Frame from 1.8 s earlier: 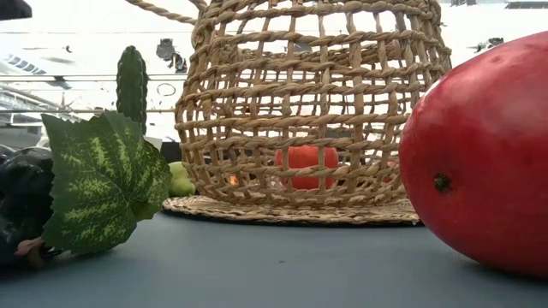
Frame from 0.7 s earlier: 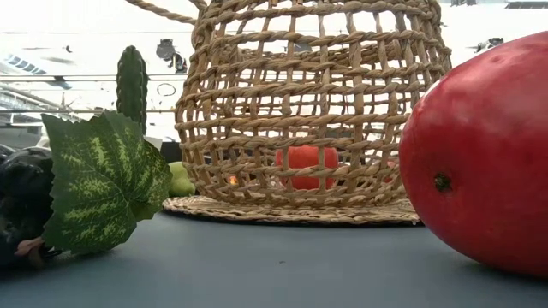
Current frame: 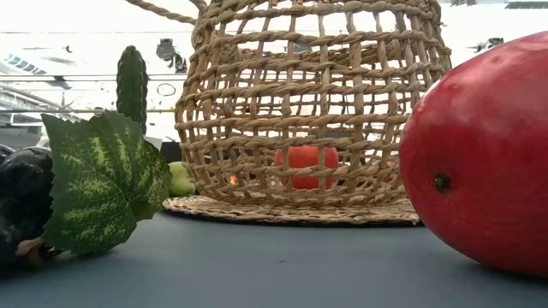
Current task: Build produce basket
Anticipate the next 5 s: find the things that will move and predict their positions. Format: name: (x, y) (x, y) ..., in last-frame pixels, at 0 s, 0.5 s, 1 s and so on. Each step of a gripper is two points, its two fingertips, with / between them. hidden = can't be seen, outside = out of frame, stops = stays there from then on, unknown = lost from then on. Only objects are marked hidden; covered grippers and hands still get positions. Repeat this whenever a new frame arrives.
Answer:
red pomegranate: hidden hidden hidden (320, 23) (322, 65) (324, 81) (329, 83) (347, 116) (366, 156) stops
robot's left gripper: outside outside outside (301, 21)/outside (309, 63)/(331, 44) (312, 78)/(330, 61) (312, 78)/(330, 62) (322, 68)/(341, 46) outside outside outside

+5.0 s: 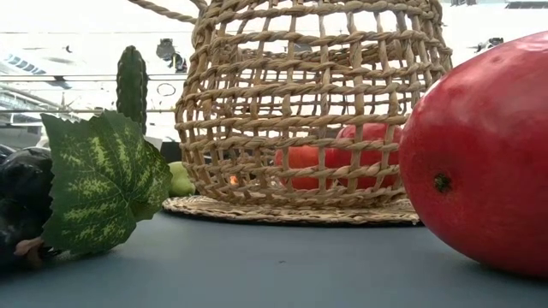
red mango: (516, 155) (516, 155) (516, 155) (516, 155) (516, 155) (512, 154) (504, 153) (503, 152) (499, 151) (502, 151) (496, 151)

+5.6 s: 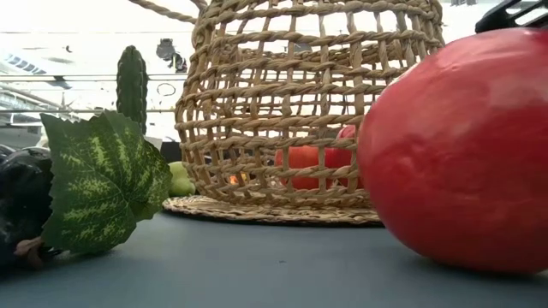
red mango: (486, 151) (451, 155) (435, 156) (419, 157) (400, 159) (397, 159) stops
robot's right gripper: outside outside/(518, 133) (499, 148)/(478, 153) (477, 151)/(474, 152) (472, 148)/(444, 155) (527, 147)/(470, 153) (463, 126)/(428, 134) (455, 114)/(418, 123) (451, 118)/(415, 124) (455, 140)/(417, 143) (446, 149)/(426, 150)

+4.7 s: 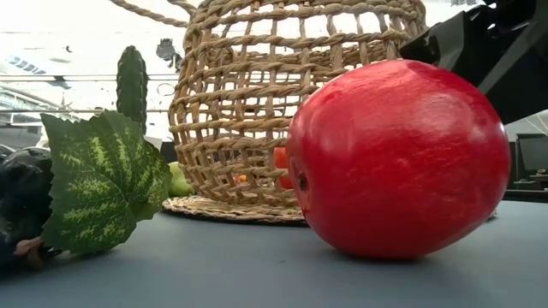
red mango: (397, 159) (394, 158) (398, 106) (402, 53) hidden hidden hidden hidden (307, 58) (315, 126) (320, 166)
robot's right gripper: (452, 140)/(419, 143) (440, 142)/(420, 143) (435, 137)/(434, 137) (443, 83)/(443, 84) outside outside outside outside (304, 15)/(304, 15) (308, 74)/(308, 74) (311, 19)/(311, 19)

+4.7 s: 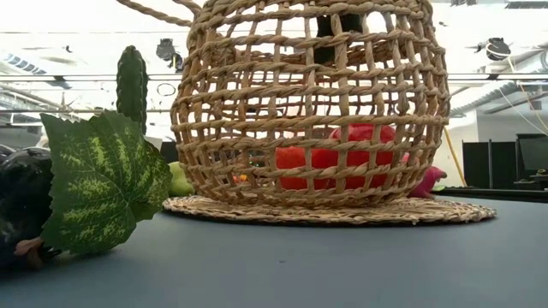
robot's left gripper: outside outside outside outside (123, 3)/outside outside outside outside outside outside outside
robot's right gripper: (307, 75)/(307, 75) outside outside outside outside outside outside outside stops

